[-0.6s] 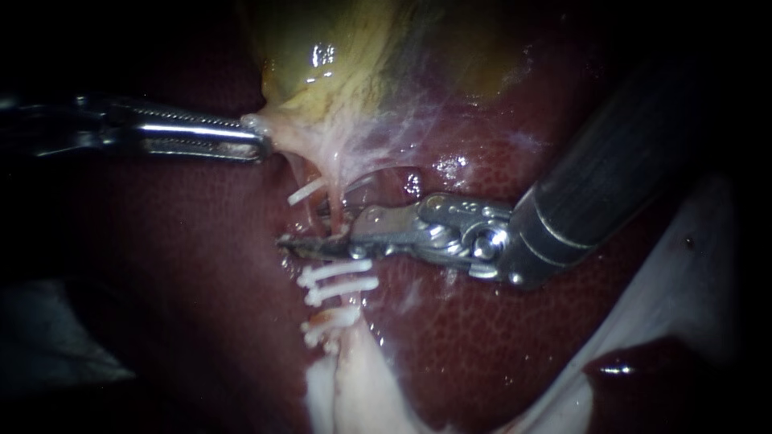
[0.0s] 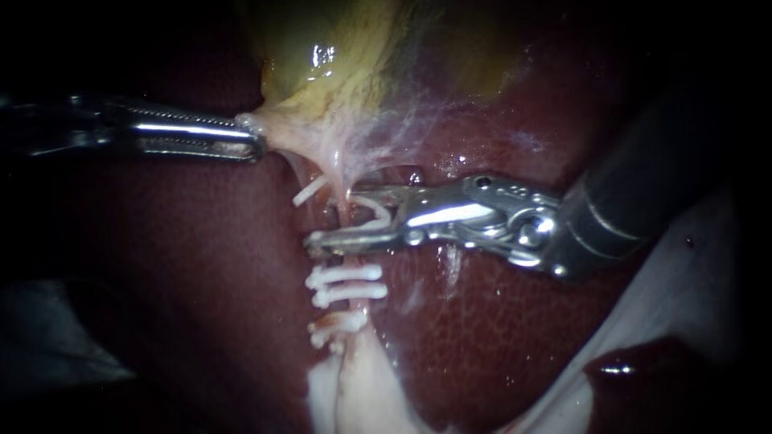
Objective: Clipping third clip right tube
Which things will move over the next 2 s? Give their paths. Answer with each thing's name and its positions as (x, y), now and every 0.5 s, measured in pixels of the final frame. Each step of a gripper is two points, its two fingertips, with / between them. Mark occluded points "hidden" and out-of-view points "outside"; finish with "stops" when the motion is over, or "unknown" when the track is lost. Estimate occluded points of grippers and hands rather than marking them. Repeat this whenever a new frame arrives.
white surgical clip: (355, 219) (345, 222) (336, 224) (329, 225) (325, 223)
right gripper: (308, 244)/(340, 193) (300, 249)/(321, 198) (292, 255)/(302, 203) (285, 253)/(288, 210) (281, 239)/(282, 221)

